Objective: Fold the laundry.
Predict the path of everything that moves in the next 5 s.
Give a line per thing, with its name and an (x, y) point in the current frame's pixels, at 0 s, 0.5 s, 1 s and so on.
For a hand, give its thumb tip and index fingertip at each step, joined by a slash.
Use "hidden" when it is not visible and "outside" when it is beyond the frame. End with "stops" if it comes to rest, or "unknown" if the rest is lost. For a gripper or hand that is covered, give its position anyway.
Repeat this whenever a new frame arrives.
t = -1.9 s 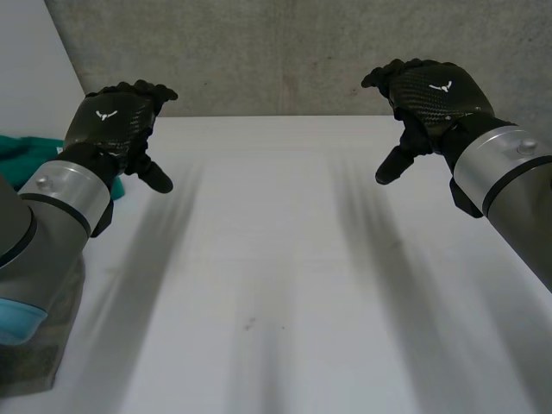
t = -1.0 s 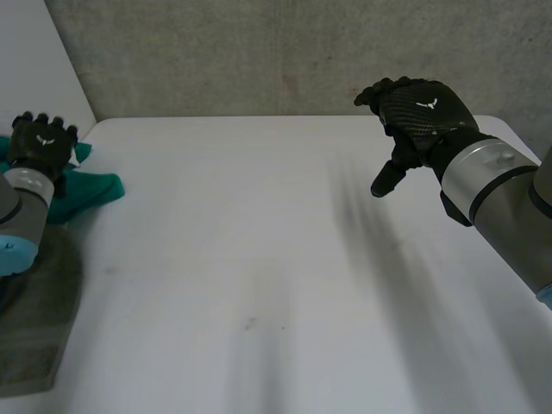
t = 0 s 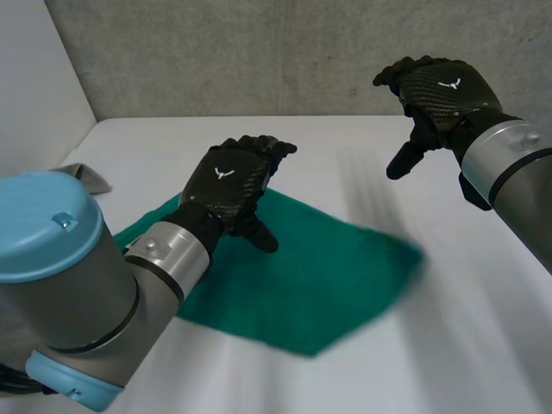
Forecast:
green towel: (257, 263) (255, 264) (252, 264) (250, 265) (260, 251) (260, 170) (276, 176) (298, 207) (319, 239) (299, 204) (310, 173)
left robot hand: (273, 248)/(293, 148) (228, 269)/(248, 191) (182, 291)/(203, 233) (146, 304)/(165, 268) (138, 220)/(160, 180) (114, 109)/(132, 70) (124, 126)/(142, 84) (144, 175)/(164, 130) (164, 225)/(185, 176) (141, 157)/(165, 102) (121, 97)/(147, 39)
right robot hand: (392, 175)/(376, 82) (382, 225)/(362, 143) (372, 274)/(348, 205) (364, 312)/(337, 252) (349, 298)/(315, 231) (376, 154)/(357, 114) (398, 163)/(379, 122) (416, 218)/(393, 166) (435, 274)/(407, 211) (460, 221)/(441, 177) (496, 110)/(483, 79)

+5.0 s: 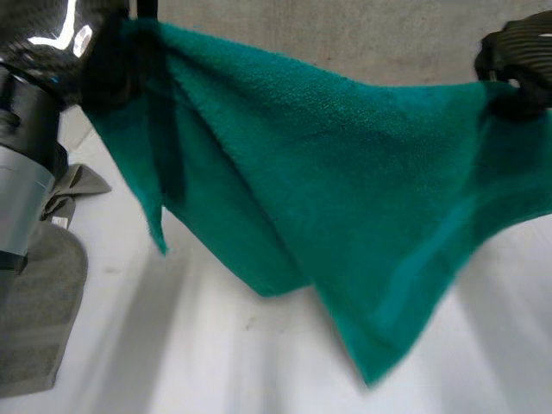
green towel: (310, 173) (329, 272) (323, 270) (323, 266) (322, 262) (322, 259) (325, 259) (325, 258) (323, 255) (315, 221) (303, 114)
left robot hand: (121, 97)/(147, 39) (191, 210)/(204, 171) (184, 210)/(195, 175) (183, 242)/(199, 191) (183, 274)/(204, 208) (183, 306)/(208, 224) (190, 293)/(206, 246) (191, 272)/(202, 240) (187, 247)/(198, 217) (181, 185)/(190, 155) (148, 97)/(160, 64)
right robot hand: (496, 110)/(483, 79) (409, 211)/(385, 148) (367, 361)/(330, 278) (388, 315)/(359, 253) (410, 268)/(388, 228) (431, 222)/(417, 204) (429, 228)/(416, 210) (433, 235)/(420, 216) (441, 243)/(428, 221) (455, 198)/(442, 175) (460, 103)/(447, 78)

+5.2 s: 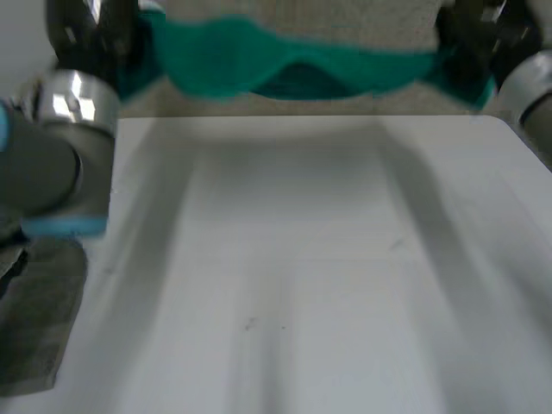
green towel: (299, 63) (310, 232) (310, 234) (309, 233) (309, 232) (309, 232) (309, 232) (308, 232) (307, 233) (305, 231) (310, 228)
left robot hand: (129, 69)/(142, 34) (178, 262)/(200, 210) (161, 303)/(178, 234) (152, 311)/(164, 255) (154, 286)/(166, 248) (153, 270)/(164, 241) (145, 278)/(160, 245) (136, 295)/(156, 255) (137, 286)/(154, 255) (138, 265)/(150, 240) (135, 229)/(139, 208)
right robot hand: (457, 73)/(444, 47) (443, 248)/(424, 226) (453, 284)/(424, 217) (460, 305)/(429, 233) (458, 312)/(427, 240) (459, 313)/(427, 241) (458, 314)/(427, 243) (457, 316)/(426, 244) (457, 317)/(425, 246) (461, 313)/(431, 245) (476, 301)/(455, 245)

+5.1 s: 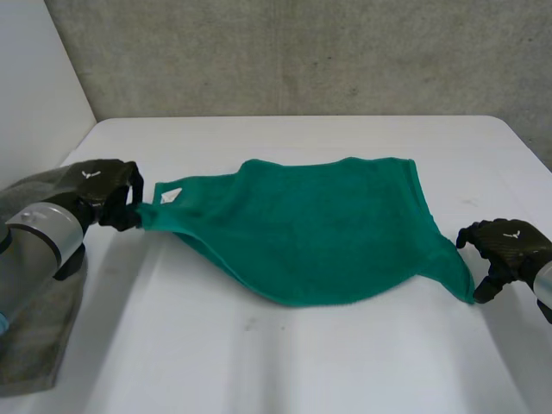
green towel: (310, 227) (310, 225) (307, 206) (300, 131) (293, 43) (301, 173) (318, 249) (324, 247) (325, 239) (324, 235) (333, 232)
left robot hand: (135, 222)/(137, 202) (130, 220)/(131, 200) (107, 196)/(109, 176) (88, 116)/(92, 102) (72, 23)/(79, 17) (130, 188)/(140, 169) (126, 285)/(145, 256) (144, 248)/(162, 200) (168, 219)/(187, 158) (173, 209)/(195, 151) (165, 187)/(181, 127)
right robot hand: (479, 298)/(460, 245) (457, 291)/(447, 241) (502, 208)/(490, 179) outside outside (470, 232)/(455, 211) (515, 281)/(492, 255) (504, 252)/(483, 208) (480, 226)/(459, 170) (471, 209)/(455, 152) (474, 173)/(470, 113)

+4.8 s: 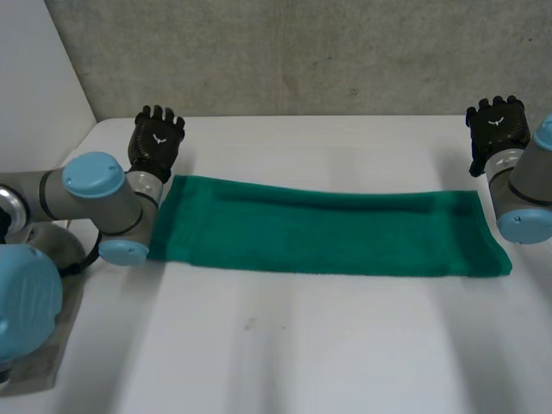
green towel: (323, 230) (347, 234) (370, 238) (385, 241) (368, 243) (351, 245) (338, 247) (338, 247) (329, 247) (320, 247) (313, 247)
left robot hand: (165, 179)/(180, 121) (166, 201)/(183, 136) (167, 223)/(185, 152) (171, 240)/(191, 164) (187, 239)/(210, 162) (203, 237)/(230, 160) (216, 238)/(244, 159) (211, 244)/(239, 164) (243, 252)/(269, 175) (276, 260)/(300, 186) (287, 247)/(312, 171)
right robot hand: (474, 173)/(470, 113) outside outside outside outside outside (417, 272)/(400, 241) (426, 288)/(411, 251) (396, 279)/(378, 232) (365, 271)/(346, 214) (356, 261)/(337, 197)

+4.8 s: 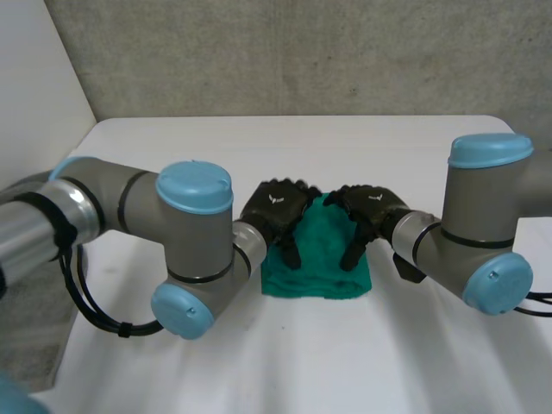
green towel: (314, 247) (313, 247) (310, 246) (305, 244) (310, 235) (354, 214) (497, 174) (513, 180) stops
left robot hand: (295, 265)/(318, 193) (276, 221)/(303, 137) (270, 207)/(302, 116) (274, 212)/(310, 119) (275, 218)/(314, 125) (275, 224)/(314, 133) (274, 233)/(312, 143) (272, 233)/(308, 143) (226, 204)/(255, 116) (109, 196)/(124, 121) (24, 229)/(34, 182)
right robot hand: (347, 266)/(326, 203) (370, 255)/(353, 188) (365, 263)/(352, 196) (343, 283)/(333, 220) (342, 260)/(334, 212) (389, 208)/(381, 179) (535, 178)/(527, 145) (545, 197)/(549, 154) outside (461, 186)/(441, 104) (348, 293)/(307, 215)

